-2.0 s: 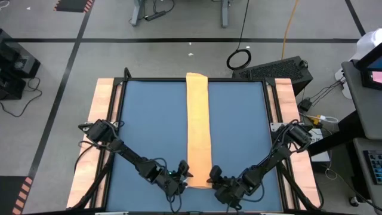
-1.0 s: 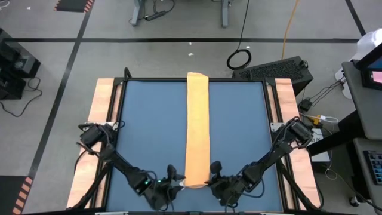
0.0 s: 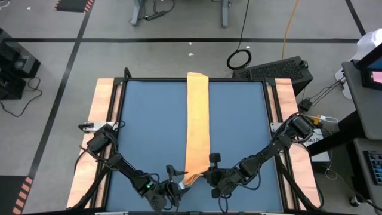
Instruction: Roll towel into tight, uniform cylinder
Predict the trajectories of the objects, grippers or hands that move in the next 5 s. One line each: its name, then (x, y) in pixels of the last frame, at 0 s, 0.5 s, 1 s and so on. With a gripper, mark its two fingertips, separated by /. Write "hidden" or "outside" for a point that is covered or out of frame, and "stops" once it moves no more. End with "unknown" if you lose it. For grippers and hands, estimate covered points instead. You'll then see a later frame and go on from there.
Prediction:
robot's left gripper: (189, 173)/(191, 189) (189, 172)/(192, 187) (189, 176)/(191, 183) (190, 183)/(190, 184) (195, 191)/(195, 191) (197, 190)/(197, 191) (198, 187)/(198, 188) (198, 187)/(198, 188) (194, 185)/(194, 192) (187, 183)/(189, 195) (194, 180)/(195, 197)
robot's right gripper: (200, 174)/(200, 174) (200, 173)/(200, 173) (200, 173)/(200, 173) (206, 184)/(206, 183) (210, 190)/(210, 187) (214, 196)/(213, 185) (207, 191)/(207, 184) (206, 189)/(206, 188) (204, 187)/(204, 187) stops

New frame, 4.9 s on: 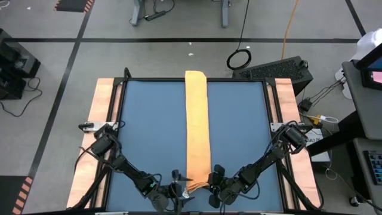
robot's left gripper: (194, 182)/(195, 198) (195, 182)/(196, 190) (196, 194)/(196, 195) (197, 190)/(197, 191) (197, 186)/(197, 186) (196, 189)/(196, 189) (197, 186)/(197, 186) (198, 186)/(198, 186) (198, 191)/(197, 191) stops
robot's right gripper: (201, 186)/(201, 186) (201, 186)/(201, 186) (202, 190)/(202, 187) (215, 198)/(214, 191) (212, 203)/(211, 195) (205, 195)/(203, 184) (205, 192)/(204, 182) (207, 195)/(206, 185) (211, 192)/(213, 182) (205, 195)/(206, 186) (205, 195)/(205, 195)

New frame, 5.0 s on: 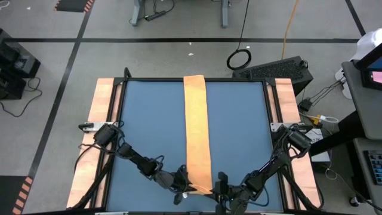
robot's left gripper: (197, 190)/(197, 191) (195, 186)/(195, 188) (189, 184)/(188, 195) (188, 206)/outside (190, 191)/(190, 201) (190, 185)/(190, 199) (191, 190)/(191, 195) (196, 195)/(196, 195) (201, 191)/(201, 192) (204, 187)/(204, 188) (203, 187)/(203, 187)
robot's right gripper: (205, 195)/(205, 195) (204, 188)/(204, 188) (202, 193)/(202, 193) (201, 194)/(201, 194) (200, 192)/(200, 192) (200, 192)/(200, 192) (200, 193)/(200, 193) (206, 199)/(206, 194) (214, 201)/(213, 191) (212, 195)/(211, 185) (211, 192)/(210, 183)

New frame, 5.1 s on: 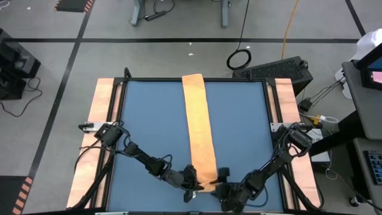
orange folded towel: (200, 134) (199, 133) (199, 134) (199, 130) (199, 127) (199, 127) (200, 129) (200, 132) stops
robot's left gripper: (203, 187)/(203, 187) (202, 180)/(203, 187) (198, 183)/(198, 195) (200, 185)/(199, 196) (198, 177)/(198, 187) (197, 173)/(198, 178) (197, 181)/(197, 183) (198, 186)/(198, 187) (200, 185)/(200, 186) (200, 178)/(201, 185) (196, 185)/(195, 194)
robot's right gripper: (211, 193)/(211, 183) (212, 189)/(212, 186) (211, 188)/(211, 187) (206, 180)/(206, 179) (205, 181)/(206, 180) (205, 182)/(206, 180) (213, 189)/(213, 182) (213, 194)/(212, 183) (211, 190)/(211, 183) stops

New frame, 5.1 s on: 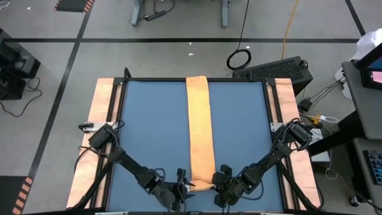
robot's right gripper: (211, 188)/(211, 187) (211, 188)/(211, 187) (212, 192)/(213, 188) (214, 206)/(214, 195) (209, 199)/(209, 189) (210, 205)/(210, 195) (209, 202)/(208, 192) (208, 197)/(209, 188) (209, 201)/(209, 191) (208, 202)/(208, 192) (206, 198)/(206, 189)

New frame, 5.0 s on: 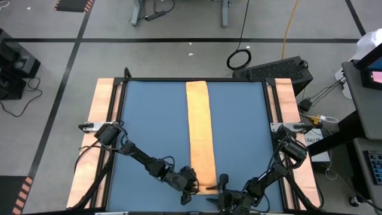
robot's left gripper: (198, 190)/(198, 192) (199, 187)/(199, 194) (197, 186)/(196, 196) (195, 188)/(194, 199) (199, 185)/(197, 195) (197, 183)/(196, 193) (197, 184)/(196, 191) (195, 188)/(195, 190) (194, 193)/(194, 195) (192, 192)/(192, 194) (191, 191)/(191, 197)

